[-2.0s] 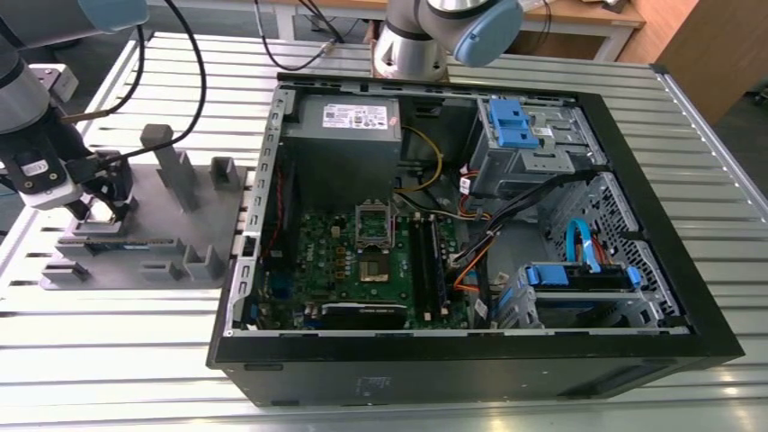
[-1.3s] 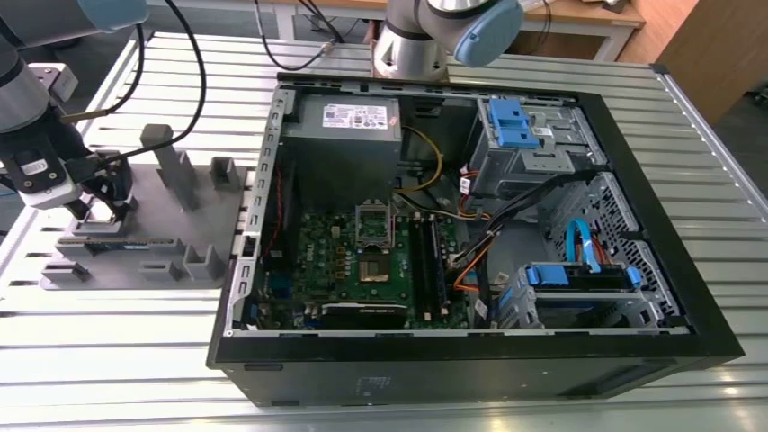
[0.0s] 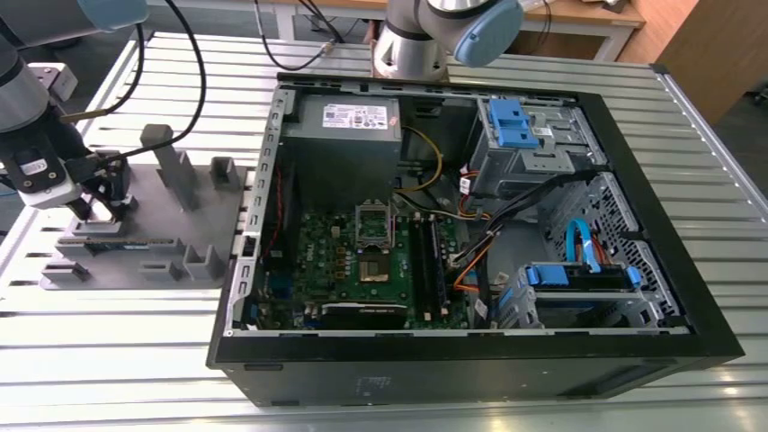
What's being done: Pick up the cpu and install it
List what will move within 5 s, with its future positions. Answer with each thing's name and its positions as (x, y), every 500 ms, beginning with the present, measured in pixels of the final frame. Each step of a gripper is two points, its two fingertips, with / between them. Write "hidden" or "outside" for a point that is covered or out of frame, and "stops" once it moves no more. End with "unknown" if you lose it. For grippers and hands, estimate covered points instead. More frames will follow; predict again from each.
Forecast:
silver square CPU chip: (102, 212) (102, 212) (101, 211) (100, 209) (98, 207) (96, 206) (96, 205) (96, 204) (93, 201) (88, 196) (85, 192)
gripper: (127, 223)/(98, 225) (127, 223)/(98, 225) (126, 222)/(97, 224) (124, 220)/(95, 221) (122, 218)/(93, 219) (122, 217)/(93, 219) (122, 217)/(93, 219) (121, 217)/(92, 218) (119, 213)/(89, 215) (115, 209)/(86, 211) (112, 205)/(82, 207)

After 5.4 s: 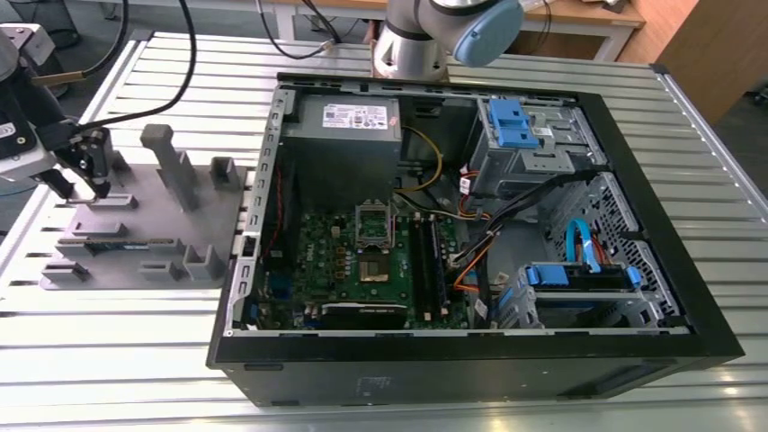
silver square CPU chip: (83, 191) (83, 191) (83, 190) (81, 189) (79, 187) (79, 187) (79, 186) (77, 185) (75, 183) stops

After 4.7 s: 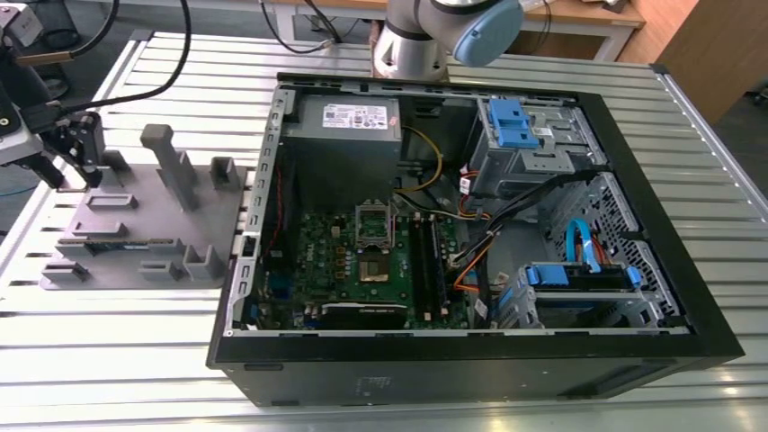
silver square CPU chip: (73, 180) (72, 179) (71, 177) (68, 174) (62, 167) (56, 160) (49, 152) (42, 143) (33, 133) (24, 124) (23, 121)
gripper: (103, 193)/(71, 195) (102, 192)/(70, 194) (101, 192)/(69, 193) (97, 187)/(65, 189) (92, 181)/(59, 182) (87, 174)/(53, 175) (80, 166)/(46, 168) (73, 157)/(37, 158) (65, 147)/(28, 149) (58, 139)/(20, 141) (52, 132)/(14, 133)

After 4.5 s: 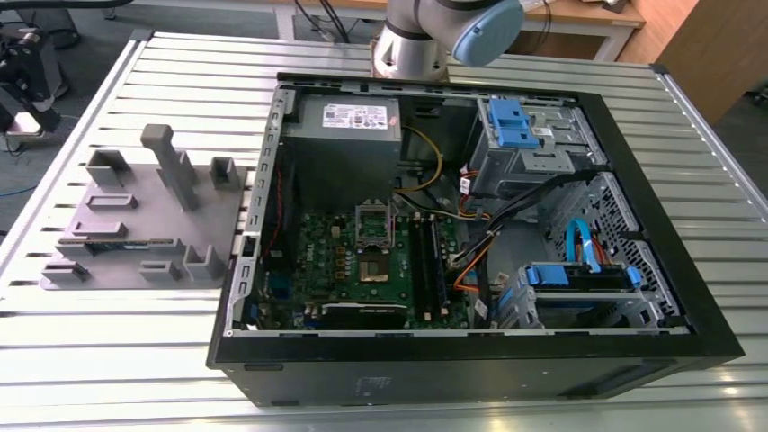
silver square CPU chip: (24, 124) (23, 121) (22, 119) (21, 116) (20, 114) (30, 113) (48, 114) (66, 114) (84, 115) (104, 116) (125, 118)
gripper: (58, 139)/(20, 141) (52, 132)/(14, 133) (50, 129)/(11, 130) (50, 129)/(11, 130) (52, 129)/(14, 130) (62, 129)/(23, 130) (76, 129)/(38, 130) (93, 129)/(55, 131) (111, 129)/(74, 131) (131, 130)/(94, 131) (151, 130)/(113, 132)

